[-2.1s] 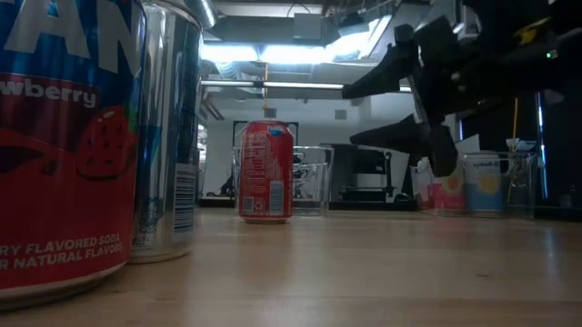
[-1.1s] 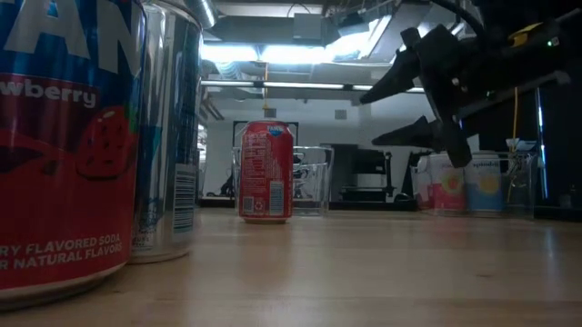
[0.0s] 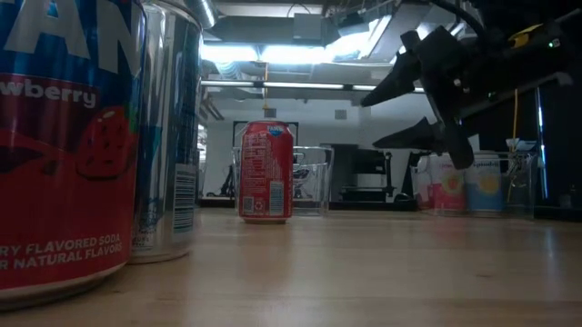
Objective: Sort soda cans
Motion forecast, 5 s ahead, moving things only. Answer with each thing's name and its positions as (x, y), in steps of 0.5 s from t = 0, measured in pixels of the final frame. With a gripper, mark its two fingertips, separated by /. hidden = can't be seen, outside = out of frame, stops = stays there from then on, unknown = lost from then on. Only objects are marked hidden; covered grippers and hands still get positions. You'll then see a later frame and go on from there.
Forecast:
silver and blue slim can: (155, 129) (155, 129) (155, 129) (155, 129) (155, 129) (155, 129) (155, 129) (155, 129) (161, 131) (173, 135) (167, 134)
red strawberry Fanta can: (64, 141) (64, 141) (64, 141) (64, 141) (64, 141) (64, 141) (64, 141) (64, 141) (71, 139) (86, 134) (79, 134)
robot's left gripper: (130, 147)/(146, 150) (134, 139)/(155, 144) (174, 98)/(188, 93) (217, 20)/outside outside (202, 31)/outside (197, 27)/outside (195, 51)/outside (206, 87)/(151, 39) (204, 88)/(169, 57) (203, 83)/(166, 52)
robot's right gripper: (373, 145)/(361, 106) (374, 147)/(362, 108) (375, 150)/(362, 111) (376, 151)/(362, 111) (376, 151)/(362, 111) (375, 151)/(361, 113) (383, 163)/(367, 126) stops

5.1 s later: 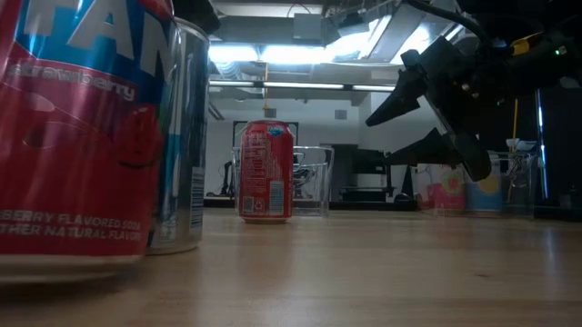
silver and blue slim can: (166, 134) (176, 113) (205, 66) (190, 28) hidden hidden hidden hidden hidden hidden hidden
red strawberry Fanta can: (77, 134) (72, 141) (68, 145) stops
robot's left gripper: (202, 82)/(165, 49) (213, 64)/(176, 27) (231, 26)/outside outside (154, 18)/(163, 13) (134, 65)/(147, 68) (139, 80)/(152, 82) (136, 82)/(149, 82) (136, 117)/(151, 118) (134, 142)/(153, 144) (139, 135)/(158, 137)
robot's right gripper: (382, 162)/(367, 125) (382, 162)/(367, 125) (383, 163)/(367, 126) (384, 170)/(367, 133) (381, 176)/(365, 137) stops

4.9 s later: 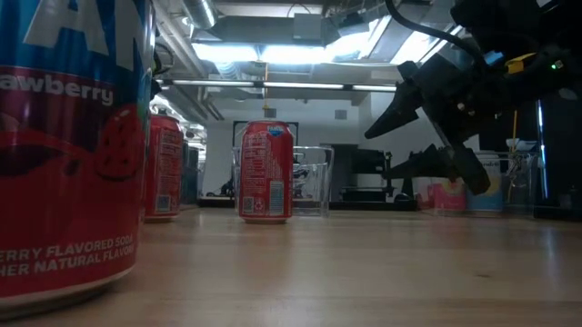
red strawberry Fanta can: (266, 172) (266, 172) (266, 172) (266, 172) (266, 172) (265, 172) (260, 172) (252, 172) (252, 172) (252, 172) (253, 165)
robot's left gripper: (134, 143)/(152, 146) (157, 89)/(173, 85) (165, 78)/(167, 56) (165, 70)/(172, 63) (157, 69)/(157, 64) (153, 61)/(147, 56) stops
robot's right gripper: (382, 176)/(366, 138) (380, 173)/(364, 135) (332, 94)/(329, 65) (269, 82)/(254, 65) (252, 95)/(244, 96) (267, 132)/(258, 127) (257, 143)/(249, 137) (248, 137)/(239, 129) (248, 124)/(240, 116) (248, 157)/(239, 146) (248, 161)/(240, 149)

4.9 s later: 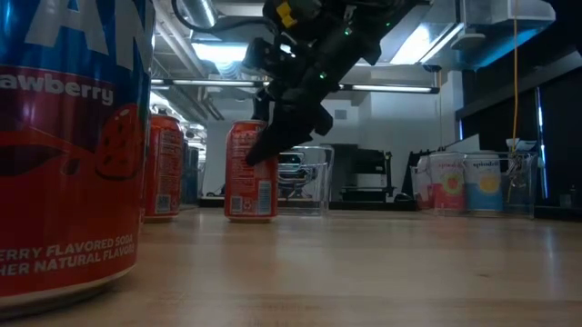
red strawberry Fanta can: (252, 172) (257, 138) (285, 83) (303, 135) (308, 169) (307, 181) stops
robot's left gripper: (152, 63)/(147, 56) (152, 63)/(147, 57) (152, 63)/(147, 57) (152, 63)/(146, 57) (152, 63)/(147, 57) (152, 63)/(147, 57) (152, 63)/(147, 57) (152, 64)/(146, 57) (116, 84)/(88, 64) (20, 56)/outside outside
robot's right gripper: (248, 163)/(240, 150) (253, 125)/(246, 114) (282, 71)/(281, 62) (304, 132)/(305, 123) (305, 165)/(307, 155) (302, 172)/(305, 160) (305, 148)/(308, 134) (281, 65)/(267, 51) outside outside outside

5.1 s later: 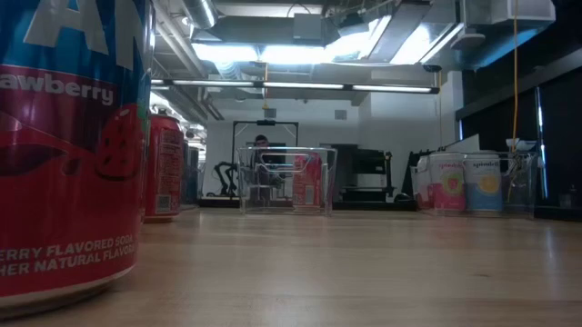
red strawberry Fanta can: (68, 145) (68, 145) (68, 145) (117, 103) (197, 32) (276, 27) (294, 101) (298, 146) (301, 170) (305, 179) (298, 178)
clear plastic bin: (286, 181) (286, 181) (286, 181) (286, 181) (286, 181) (286, 181) (286, 181) (286, 181) (288, 181) (295, 181) (298, 182)
robot's right gripper: outside outside outside/(6, 20) outside outside outside (283, 92)/(276, 83) (288, 140)/(285, 130) (294, 161)/(290, 152) (296, 172)/(293, 160) (298, 163)/(293, 149)

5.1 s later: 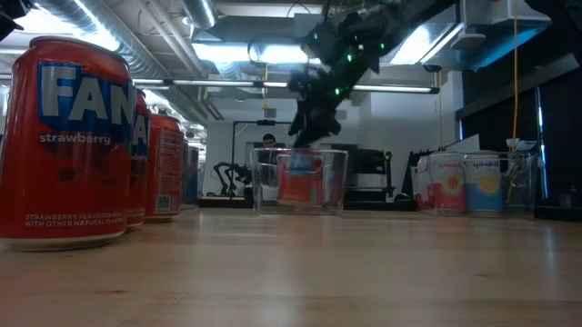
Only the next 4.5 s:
red strawberry Fanta can: (296, 178) (283, 179) stops
robot's left gripper: outside outside outside outside outside (140, 48)/(122, 7) (170, 117)/(178, 101) (165, 139)/(170, 129) (165, 150)/(168, 143) (165, 149)/(167, 144)
robot's right gripper: (295, 151)/(291, 137) (294, 141)/(288, 127) (298, 130)/(283, 113) (253, 89)/(242, 77) (207, 6)/outside (311, 22)/outside (435, 146)/(399, 72) (423, 164)/(390, 88) (421, 160)/(388, 85) (421, 160)/(388, 85)

